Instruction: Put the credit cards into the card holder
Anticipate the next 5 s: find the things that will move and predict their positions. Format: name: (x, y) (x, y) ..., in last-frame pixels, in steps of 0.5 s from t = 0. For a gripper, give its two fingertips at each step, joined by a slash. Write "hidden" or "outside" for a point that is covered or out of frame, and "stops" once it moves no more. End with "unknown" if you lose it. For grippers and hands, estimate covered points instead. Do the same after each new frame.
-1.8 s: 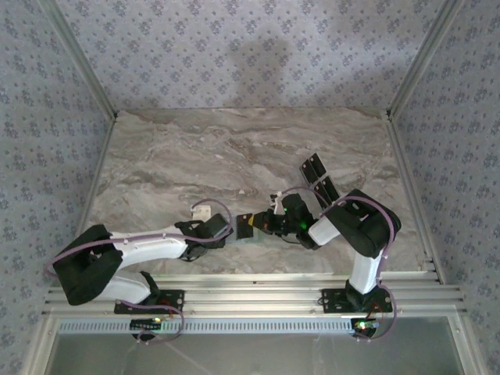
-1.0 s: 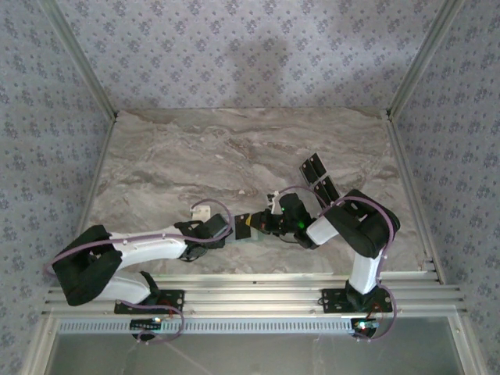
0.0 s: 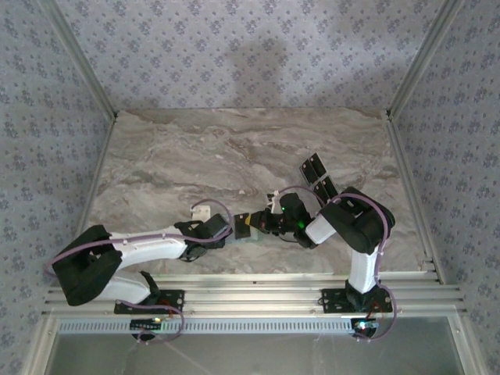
black credit card: (242, 226) (239, 226) (239, 227) (240, 227) (239, 227) (235, 228) (232, 229) stops
robot's left gripper: (187, 233)/(215, 232) (187, 233)/(215, 232) (186, 234)/(214, 233) (178, 230)/(206, 228) (177, 235)/(205, 232) stops
robot's right gripper: (247, 221)/(247, 221) (244, 222)/(244, 222) (240, 219)/(246, 222) (245, 217)/(252, 218) (250, 225)/(252, 225) (246, 225)/(248, 225) (239, 228)/(241, 227) (247, 227)/(250, 227) (245, 223)/(248, 222) (242, 226)/(245, 226) (237, 227)/(240, 226)

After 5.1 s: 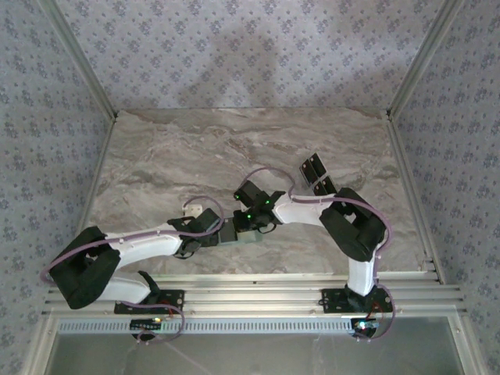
robot's left gripper: (181, 235)/(208, 233) (181, 235)/(209, 233) (180, 234)/(208, 233) (185, 227)/(213, 224) (207, 221)/(231, 219) (210, 225)/(234, 222) (212, 224)/(236, 222) (221, 216)/(245, 214) (234, 216)/(256, 214) (213, 216)/(237, 212) (216, 221)/(240, 218)
robot's right gripper: (237, 227)/(239, 226) (235, 227)/(238, 227) (242, 228)/(247, 227) (244, 222)/(252, 221) (264, 220)/(279, 219) (263, 228)/(277, 228) (265, 230)/(271, 230) stops

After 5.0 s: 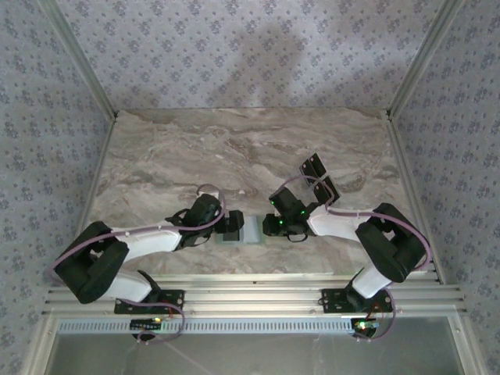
green card holder: (241, 229) (242, 229) (249, 227) (252, 226) stops
robot's left gripper: (216, 221)/(240, 218) (220, 219)/(243, 216) (237, 219)/(257, 216) (245, 224)/(265, 221) (232, 214)/(254, 210) (206, 225)/(231, 222) (215, 235)/(241, 235) stops
robot's right gripper: (265, 229)/(270, 229) (266, 229)/(270, 229) (266, 229)/(269, 229) (266, 226)/(276, 227) (273, 219)/(284, 220) (274, 220)/(285, 221) (274, 220)/(285, 220) (273, 220)/(284, 220) (268, 218)/(279, 218) stops

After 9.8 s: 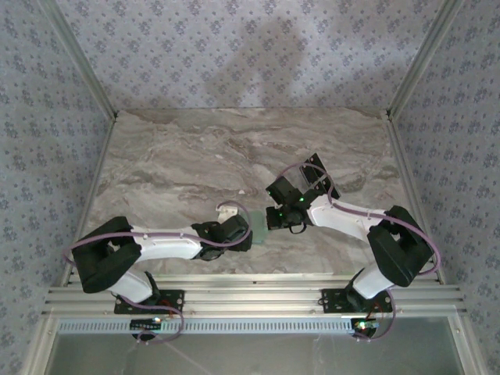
robot's right gripper: (273, 222)/(273, 222) (265, 223)/(265, 223) (260, 222)/(260, 222) (260, 220)/(260, 220) (258, 222)/(258, 222) (255, 221)/(256, 221) (254, 222)/(255, 222) (254, 223)/(254, 223) (258, 226)/(258, 226) (258, 227)/(259, 227) (261, 228)/(261, 228)

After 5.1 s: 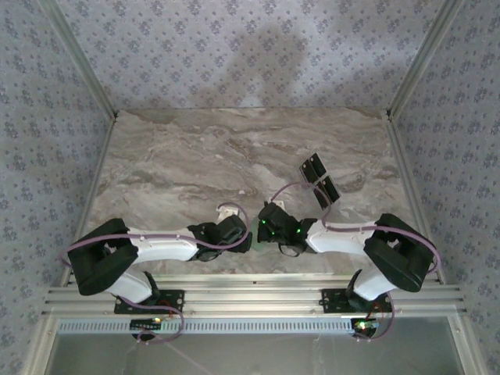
robot's right gripper: (262, 228)/(263, 228) (267, 216)/(268, 216) (262, 221)/(263, 221) (259, 222)/(259, 222) (260, 221)/(271, 220) (258, 221)/(268, 220) (263, 224)/(270, 223) (266, 224)/(267, 224) (265, 223)/(265, 223) (263, 223)/(263, 223) (259, 223)/(259, 223)

